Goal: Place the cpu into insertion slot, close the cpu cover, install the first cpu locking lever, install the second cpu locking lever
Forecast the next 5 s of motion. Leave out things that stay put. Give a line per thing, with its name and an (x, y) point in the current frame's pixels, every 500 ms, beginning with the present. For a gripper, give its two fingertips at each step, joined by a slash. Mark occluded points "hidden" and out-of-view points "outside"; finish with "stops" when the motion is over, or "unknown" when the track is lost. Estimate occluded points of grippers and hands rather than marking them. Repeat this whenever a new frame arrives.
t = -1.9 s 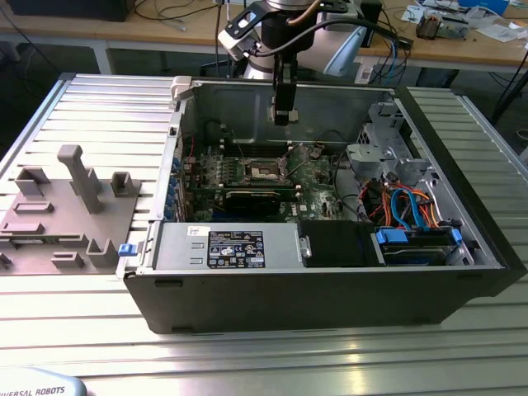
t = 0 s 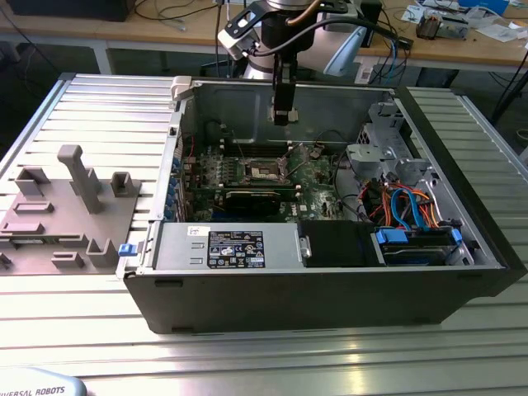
square CPU chip: (283, 115) (283, 115) (283, 115) (283, 116) (283, 117) (283, 118) (282, 120) (282, 123) (281, 126) (280, 128) (279, 135)
gripper: (280, 124)/(280, 109) (280, 124)/(280, 109) (280, 124)/(281, 109) (280, 124)/(281, 109) (280, 126)/(280, 111) (280, 126)/(280, 111) (280, 127)/(280, 112) (280, 129)/(280, 113) (279, 131)/(280, 115) (278, 136)/(278, 121) (277, 146)/(277, 130)

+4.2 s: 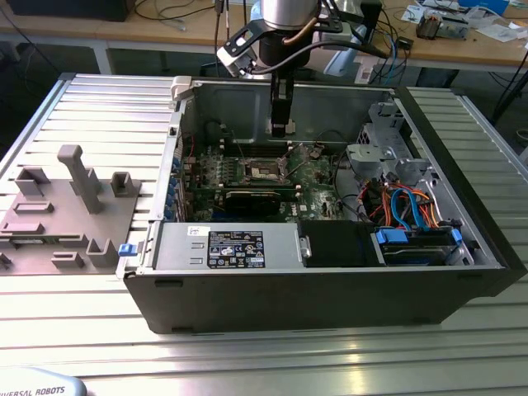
square CPU chip: (280, 127) (280, 131) (279, 136) (279, 137) (279, 137) (278, 140) stops
gripper: (278, 136)/(279, 121) (278, 139)/(278, 123) (277, 146)/(277, 130) (277, 146)/(277, 131) (277, 147)/(277, 131) (276, 151)/(277, 136) stops

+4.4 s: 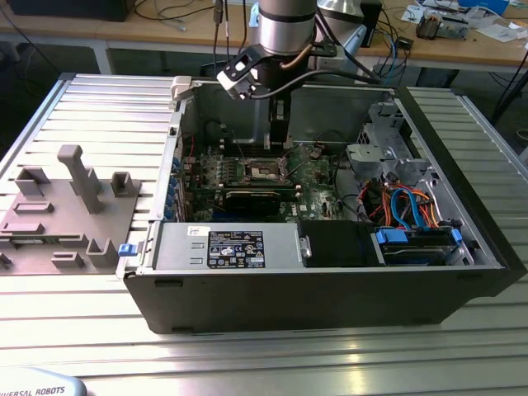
square CPU chip: (278, 142) (278, 142) (278, 142) (278, 142) (278, 142) (277, 143) (276, 144) (275, 145) (275, 147) (274, 150) (273, 152)

